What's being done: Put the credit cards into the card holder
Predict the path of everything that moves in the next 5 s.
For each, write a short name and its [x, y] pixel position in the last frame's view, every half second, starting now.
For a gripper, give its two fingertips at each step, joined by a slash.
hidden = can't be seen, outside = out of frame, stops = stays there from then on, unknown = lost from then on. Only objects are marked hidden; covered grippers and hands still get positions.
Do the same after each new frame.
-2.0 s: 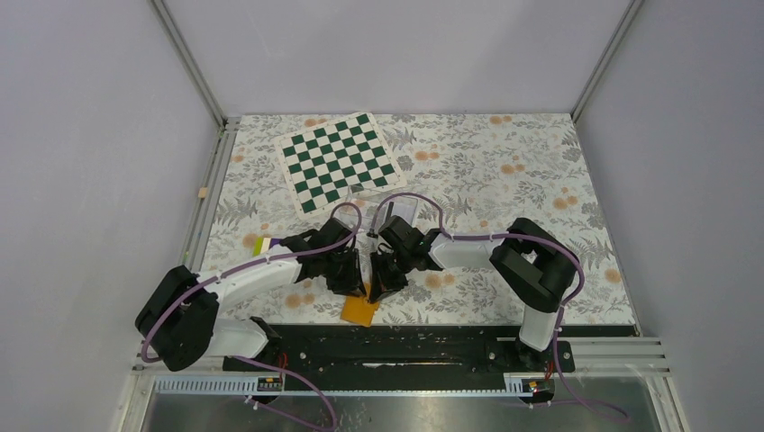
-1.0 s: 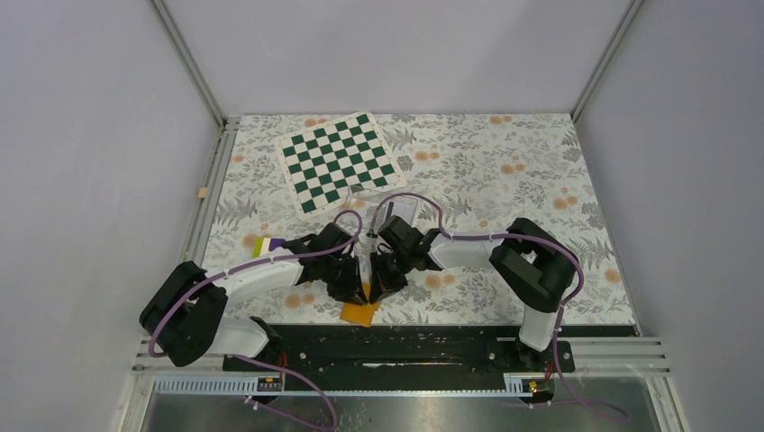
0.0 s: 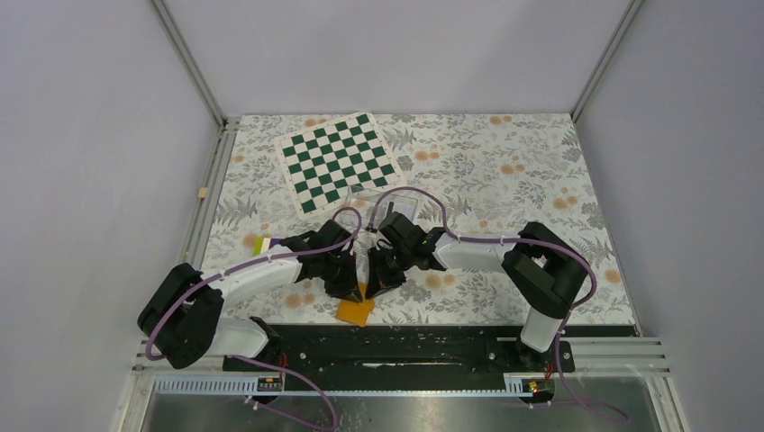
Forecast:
robot's left gripper: [360, 299]/[361, 299] [357, 300]/[357, 300] [357, 300]/[357, 300] [357, 299]/[357, 299] [353, 297]/[353, 297] [354, 296]/[354, 296] [354, 296]/[354, 296] [348, 295]/[358, 294] [337, 286]/[354, 284] [329, 284]/[345, 279] [338, 305]/[346, 300]

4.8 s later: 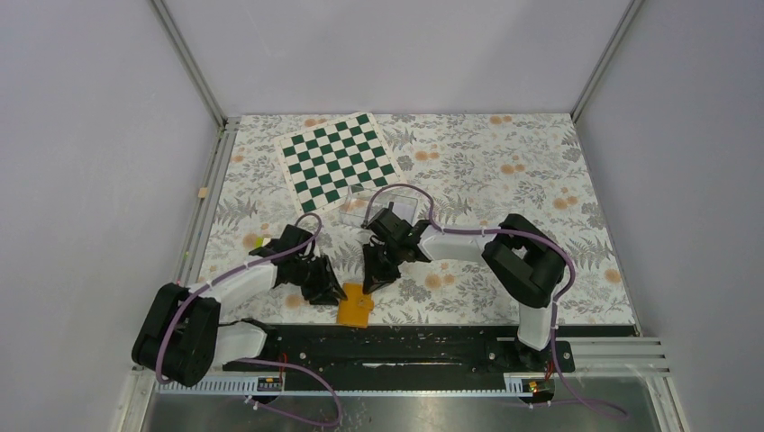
robot's left gripper: [338, 302]/[346, 298] [344, 292]/[351, 288] [355, 298]/[360, 296] [360, 301]/[360, 300] [357, 296]/[357, 296] stops

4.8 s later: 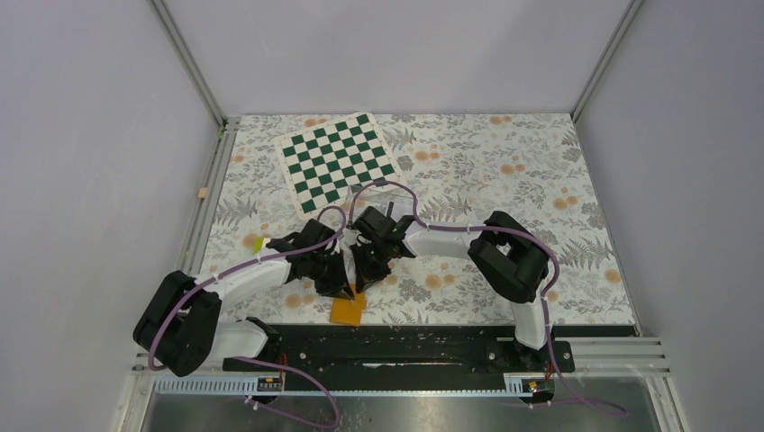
robot's right gripper: [360, 291]/[360, 291] [360, 291]/[360, 291] [359, 291]/[359, 291] [363, 301]/[363, 301] [352, 297]/[352, 297] [354, 307]/[354, 307] [354, 308]/[354, 308] [346, 301]/[346, 301] [353, 298]/[353, 298] stops

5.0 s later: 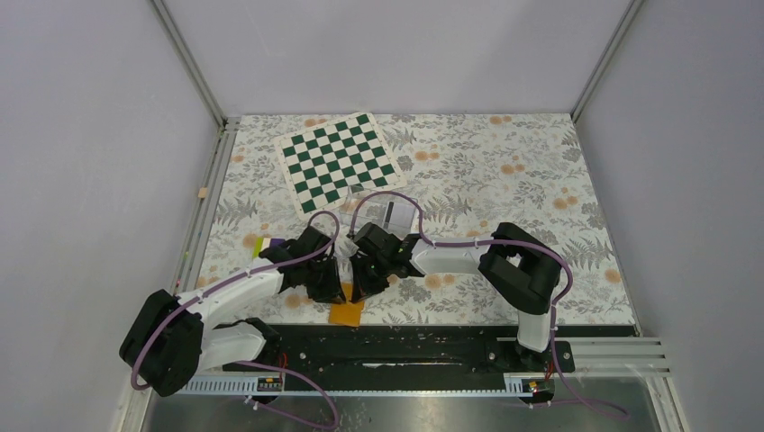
robot's left gripper: [341, 301]/[345, 300] [342, 301]/[347, 299] [343, 297]/[348, 295] [346, 300]/[346, 300] [346, 300]/[346, 300] [346, 300]/[346, 300] [346, 300]/[346, 300] [350, 307]/[350, 306] [343, 310]/[356, 306] [329, 300]/[353, 287] [315, 271]/[340, 256]

